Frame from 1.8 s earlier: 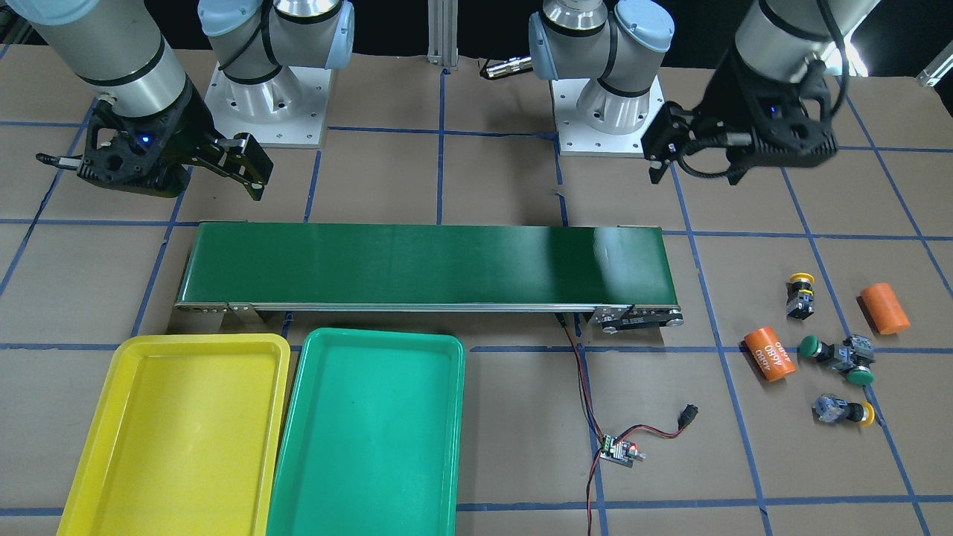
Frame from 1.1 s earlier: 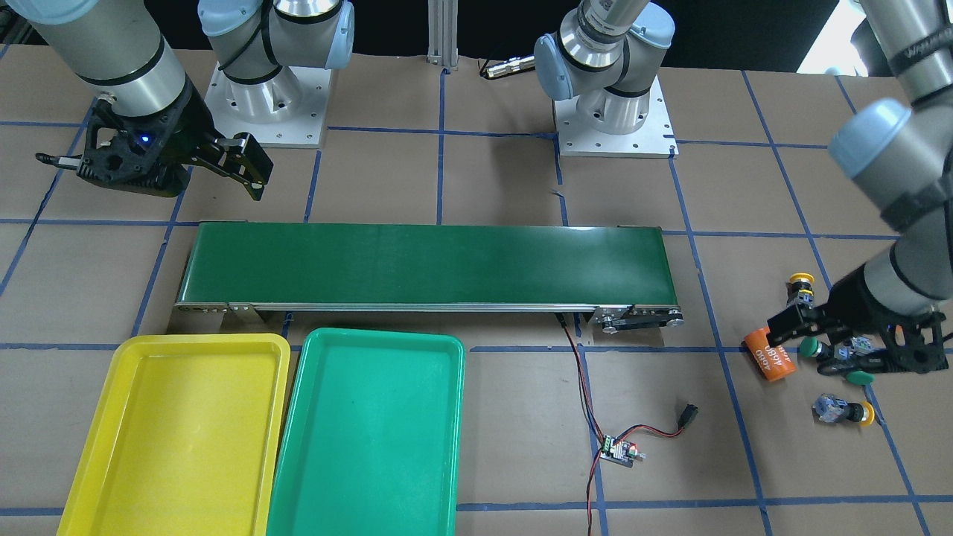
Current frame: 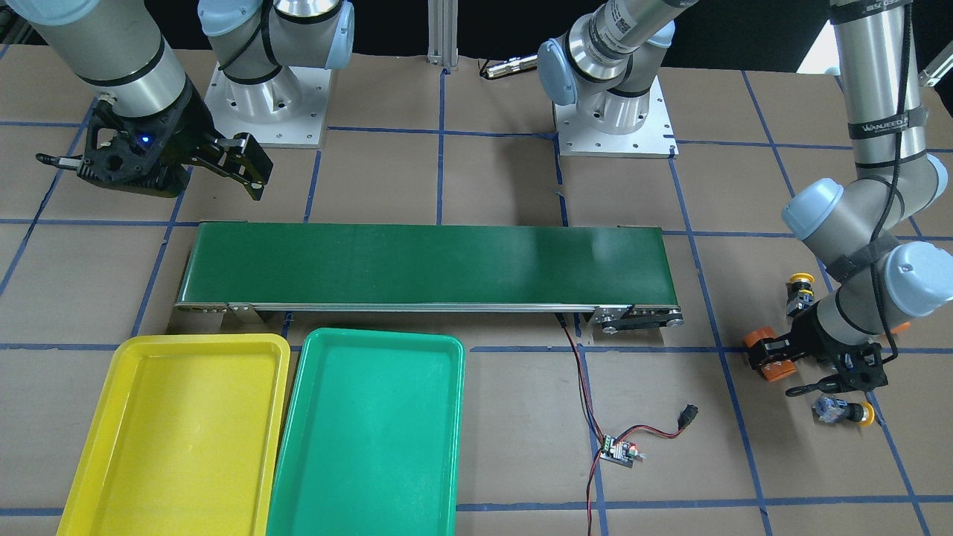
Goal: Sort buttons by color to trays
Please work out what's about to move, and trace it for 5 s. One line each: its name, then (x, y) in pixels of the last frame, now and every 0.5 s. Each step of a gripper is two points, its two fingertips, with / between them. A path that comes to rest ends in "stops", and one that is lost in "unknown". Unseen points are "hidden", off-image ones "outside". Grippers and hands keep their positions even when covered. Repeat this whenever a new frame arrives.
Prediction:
orange cylinder with white print: (770, 353) (767, 328) (727, 301) (661, 272) (614, 254) (606, 257) (592, 262) (580, 265) (570, 264) (561, 263) (554, 262)
robot's left gripper: (787, 359)/(747, 365) (773, 340)/(750, 347) (731, 292)/(714, 308) (653, 252)/(638, 271) (639, 242)/(616, 273) (694, 252)/(660, 284) (786, 265)/(744, 283) (832, 281)/(784, 279) (825, 297)/(778, 282) (819, 306)/(776, 290) (808, 300)/(790, 295)
robot's right gripper: (257, 194)/(189, 184) (257, 194)/(189, 184) (257, 194)/(189, 184) (258, 194)/(190, 185) (257, 195)/(189, 184) (258, 193)/(191, 183) (257, 185)/(189, 175) (257, 183)/(189, 173) (255, 183)/(186, 174) (256, 169)/(186, 159) (259, 165)/(190, 156)

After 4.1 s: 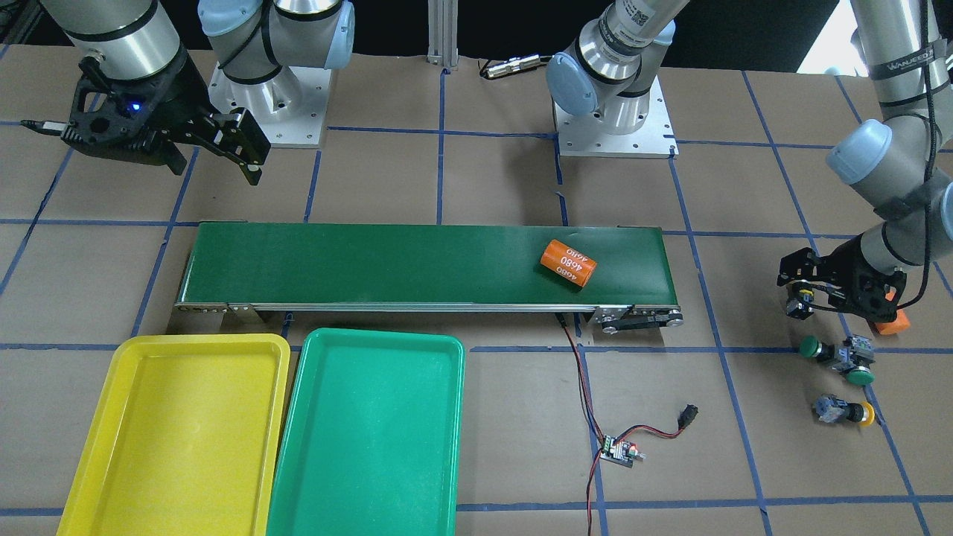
orange cylinder with white print: (567, 264) (560, 263) (552, 262) (541, 262) (530, 261) (519, 261) (509, 261) (500, 261) (491, 260) (480, 259) (470, 259)
yellow push button: (801, 295) (801, 295) (800, 295) (737, 281) (674, 268) (611, 254) (597, 253) (590, 253) (580, 253) (569, 253) (560, 253)
robot's left gripper: (824, 300)/(777, 283) (819, 308)/(777, 292) (808, 296)/(792, 291) (760, 276)/(742, 273) (651, 256)/(633, 254) (621, 249)/(602, 248) (683, 259)/(630, 260) (818, 297)/(762, 297) (871, 355)/(813, 351) (879, 398)/(820, 380) (878, 411)/(821, 401)
robot's right gripper: (255, 180)/(186, 170) (256, 168)/(186, 158) (260, 164)/(191, 155) (265, 160)/(198, 151) stops

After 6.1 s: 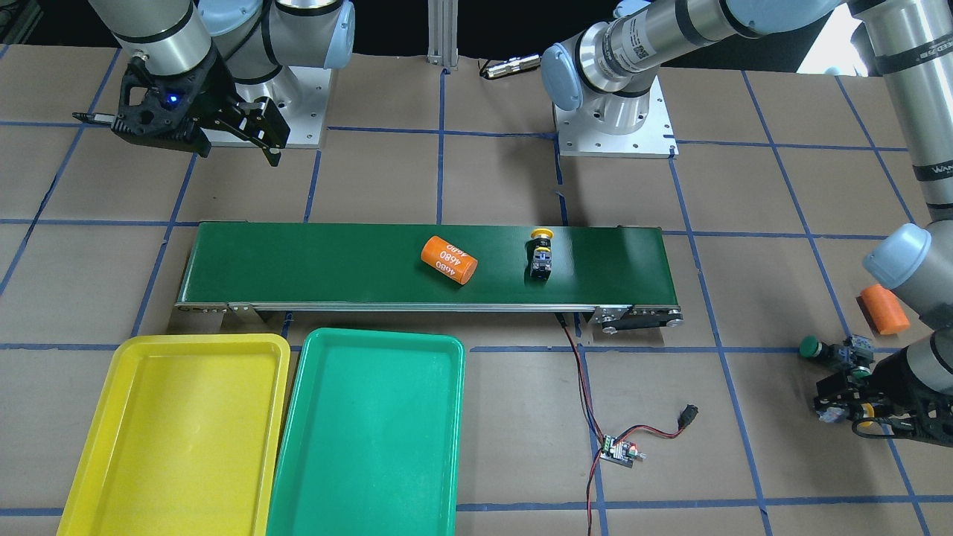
orange cylinder with white print: (448, 259) (439, 259) (429, 259) (420, 259) (410, 258) (400, 258) (390, 257) (381, 256) (371, 255) (360, 255) (348, 255)
yellow push button: (541, 253) (531, 253) (521, 253) (512, 253) (502, 253) (492, 253) (482, 253) (471, 252) (461, 252) (450, 252) (440, 252)
yellow push button: (843, 411) (834, 396) (797, 363) (694, 287) (646, 271) (605, 264) (583, 261) (572, 261) (561, 261) (550, 261) (540, 261)
robot's left gripper: (867, 417)/(815, 406) (859, 416)/(816, 408) (821, 362)/(778, 358) (707, 285)/(667, 284) (630, 259)/(591, 262) (627, 256)/(578, 259) (685, 272)/(630, 275) (799, 320)/(745, 314) (878, 353)/(820, 339) (871, 357)/(819, 328) (841, 356)/(805, 312)

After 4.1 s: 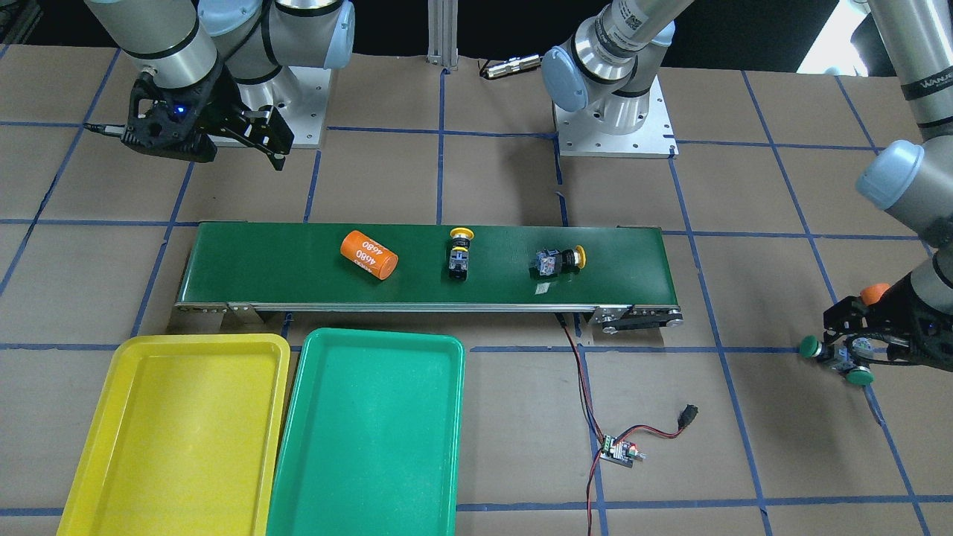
orange cylinder with white print: (369, 255) (357, 255) (345, 255) (336, 254) (327, 253) (316, 253) (304, 252) (293, 252) (283, 252) (273, 252) (263, 252)
yellow push button: (459, 252) (448, 252) (438, 252) (428, 252) (419, 252) (408, 252) (396, 252) (385, 252) (375, 252) (365, 252) (355, 252)
yellow push button: (558, 261) (548, 261) (537, 261) (528, 261) (519, 261) (508, 261) (497, 261) (487, 260) (477, 260) (468, 259) (457, 259)
green push button: (825, 351) (825, 351) (825, 351) (825, 351) (825, 351) (820, 340) (809, 315) hidden hidden hidden hidden
robot's left gripper: (882, 356)/(825, 341) (861, 354)/(812, 321) (842, 359)/(808, 315) (841, 367)/(812, 321) (832, 373)/(805, 329) (821, 363)/(807, 341) (807, 329)/(794, 314) (727, 296)/(709, 285) (637, 273)/(618, 270) (599, 265)/(581, 265) (634, 265)/(584, 267)
robot's right gripper: (279, 165)/(217, 156) (278, 169)/(216, 160) (276, 181)/(214, 172) (271, 196)/(208, 187) (271, 199)/(208, 190) (271, 204)/(208, 195) (268, 207)/(213, 199) (271, 206)/(208, 198) (277, 206)/(215, 198) (279, 206)/(218, 198) (283, 211)/(223, 202)

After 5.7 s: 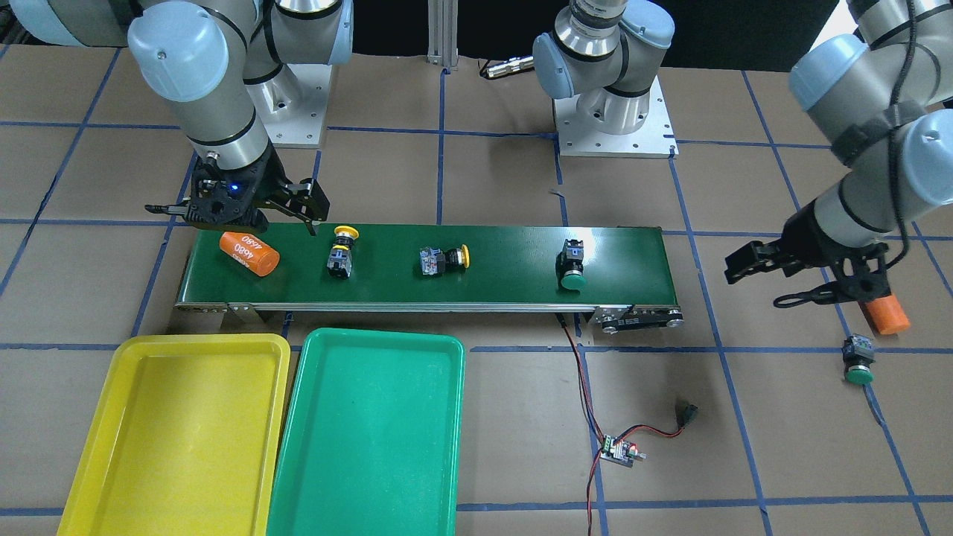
orange cylinder with white print: (249, 252) (237, 251) (229, 250) hidden hidden hidden (186, 248) (160, 244) (136, 240) hidden (133, 250)
yellow push button: (341, 252) (331, 252) (317, 256) (295, 264) (274, 273) (242, 297) (172, 387) (184, 409) (195, 430) stops
yellow push button: (442, 259) (433, 259) (424, 259) (414, 259) (404, 259) (394, 259) (385, 259) (375, 259) (366, 259) (358, 259) (348, 259)
green push button: (572, 265) (563, 265) (554, 265) (544, 265) (534, 265) (524, 265) (515, 265) (506, 264) (497, 264) (489, 264) (479, 264)
plain orange cylinder: (884, 308) (884, 308) (886, 307) (891, 303) (895, 298) (885, 294) (808, 289) (717, 272) (631, 256) (605, 255) (592, 260)
robot's left gripper: (773, 273)/(721, 278) (865, 282)/(818, 288) (910, 294)/(866, 299) (902, 310)/(860, 312) (889, 314)/(861, 314) (900, 300)/(873, 298) (815, 294)/(786, 284) (694, 276)/(670, 258) (642, 266)/(627, 242) (597, 270)/(590, 246) (592, 273)/(585, 245)
robot's right gripper: (311, 230)/(252, 225) (336, 243)/(279, 241) (343, 254)/(289, 251) (338, 256)/(300, 254) (314, 254)/(294, 252) (253, 295)/(231, 291) (186, 385)/(163, 381) (185, 420)/(160, 416) (203, 378)/(144, 361) (240, 278)/(198, 244) (272, 258)/(240, 222)

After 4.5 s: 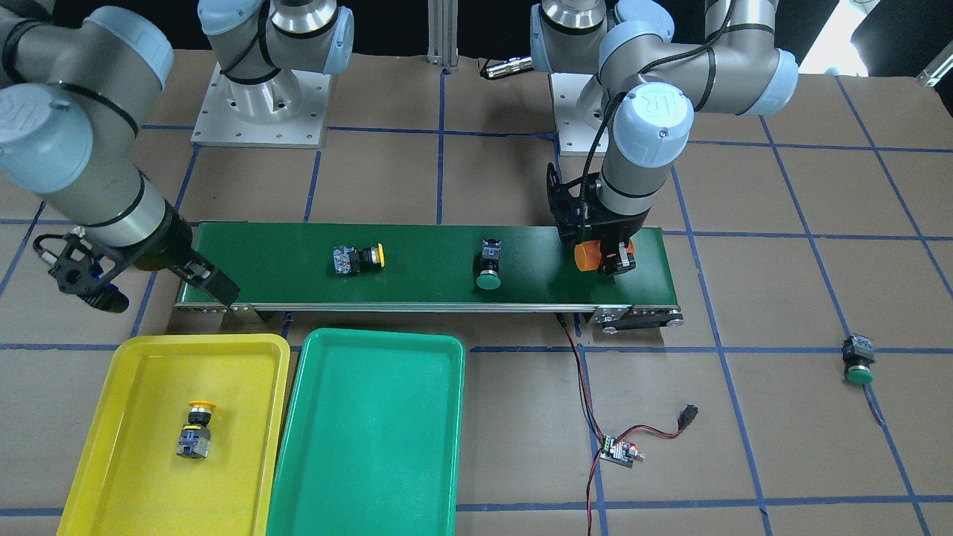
yellow push button: (357, 259) (347, 259) (336, 258) (327, 258) (318, 259) (315, 260) (311, 263) (255, 316) (204, 360) (153, 404) (140, 445)
green push button: (488, 264) (478, 264) (467, 264) (457, 264) (448, 264) (437, 264) (427, 264) (416, 264) (409, 264) (402, 264) (390, 264)
plain orange cylinder: (603, 255) (591, 260) (581, 261) (572, 262) (562, 262) (553, 262) (543, 262) (532, 263) (525, 264) (519, 264) (507, 264)
green push button: (858, 360) (858, 360) (858, 360) (858, 360) (858, 360) (858, 360) (858, 360) (858, 346) (808, 318) (754, 289) (635, 268)
robot's left gripper: (596, 271)/(590, 246) (592, 274)/(585, 245) (641, 290)/(619, 245) (779, 312)/(731, 274) (868, 332)/(810, 313) (891, 354)/(837, 344) (881, 362)/(832, 354) (857, 344)/(835, 341) (803, 309)/(781, 307) (704, 269)/(682, 269) (618, 256)/(596, 257)
robot's right gripper: (243, 274)/(201, 239) (274, 259)/(242, 222) (297, 276)/(268, 240) (308, 284)/(280, 248) (312, 282)/(284, 247) (305, 274)/(294, 260) (296, 281)/(283, 268) (241, 335)/(224, 323) (168, 422)/(146, 414) (136, 434)/(110, 433) (151, 431)/(108, 432)

